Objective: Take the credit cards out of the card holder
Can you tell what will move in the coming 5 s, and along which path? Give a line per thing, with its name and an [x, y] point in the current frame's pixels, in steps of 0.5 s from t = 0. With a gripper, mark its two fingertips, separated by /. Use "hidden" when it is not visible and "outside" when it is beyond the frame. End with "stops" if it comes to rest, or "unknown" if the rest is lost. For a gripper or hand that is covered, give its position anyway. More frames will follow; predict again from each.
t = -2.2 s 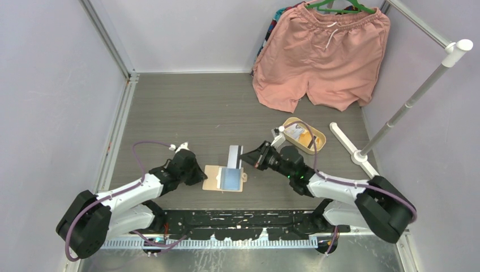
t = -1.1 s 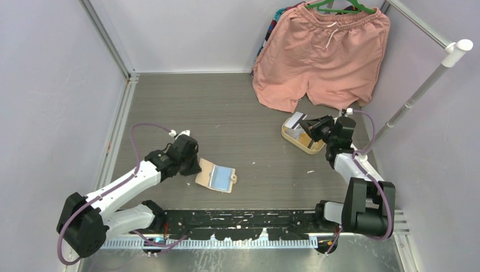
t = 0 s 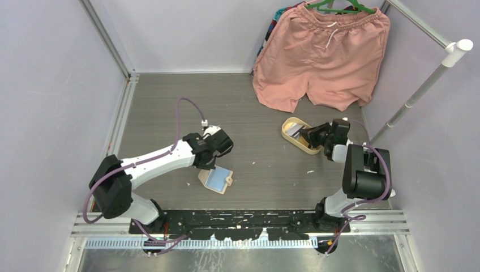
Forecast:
robot's left gripper: [204, 165]/[204, 165] [205, 166]/[205, 167] [207, 167]/[208, 167] [206, 166]/[206, 166] [202, 167]/[203, 167] [202, 167]/[203, 167] [202, 167]/[202, 167] [202, 168]/[202, 168] [201, 168]/[202, 168] [203, 166]/[203, 166] [212, 173]/[219, 171]
robot's right gripper: [300, 131]/[300, 131] [301, 125]/[302, 128] [298, 115]/[305, 127] [243, 167]/[258, 164] [227, 181]/[242, 173] [223, 178]/[233, 172] [226, 179]/[235, 174] [235, 180]/[241, 177] [241, 180]/[242, 179] [240, 178]/[241, 178] [236, 172]/[237, 171]

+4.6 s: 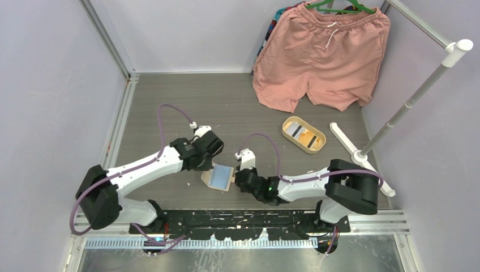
robot's left gripper: [205, 166]/[206, 166] [212, 174]/[222, 172] [212, 176]/[223, 172] [210, 176]/[220, 173] [201, 178]/[210, 176] [198, 182]/[207, 180] [211, 180]/[218, 178] [210, 180]/[211, 180] stops
robot's right gripper: [240, 177]/[240, 176] [235, 172]/[235, 171] [233, 172]/[234, 172] [233, 173]/[234, 173] [233, 173]/[233, 173] [233, 173]/[233, 173] [233, 173]/[234, 173] [234, 174]/[234, 174] [222, 169]/[223, 168] [219, 174]/[220, 173] [219, 171]/[220, 170]

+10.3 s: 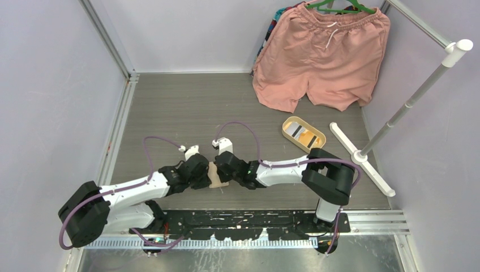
tan card holder: [217, 174] [217, 174] [217, 174] [217, 174] [217, 174] [217, 173] [217, 171] [235, 168] stops
robot's left gripper: [210, 181]/[210, 181] [210, 181]/[210, 181] [210, 181]/[210, 181] [210, 181]/[210, 181] [210, 181]/[210, 181] [209, 180]/[209, 179] [208, 178]/[209, 178] [207, 181]/[207, 180] [197, 172]/[215, 170] [198, 157]/[218, 158] [199, 153]/[219, 156]
robot's right gripper: [219, 171]/[219, 171] [218, 173]/[218, 172] [218, 171]/[218, 171] [216, 170]/[216, 170] [216, 170]/[216, 170] [216, 167]/[216, 167] [213, 166]/[218, 166] [216, 163]/[232, 162] [227, 147]/[245, 147] [252, 146]/[273, 148] [268, 148]/[290, 152]

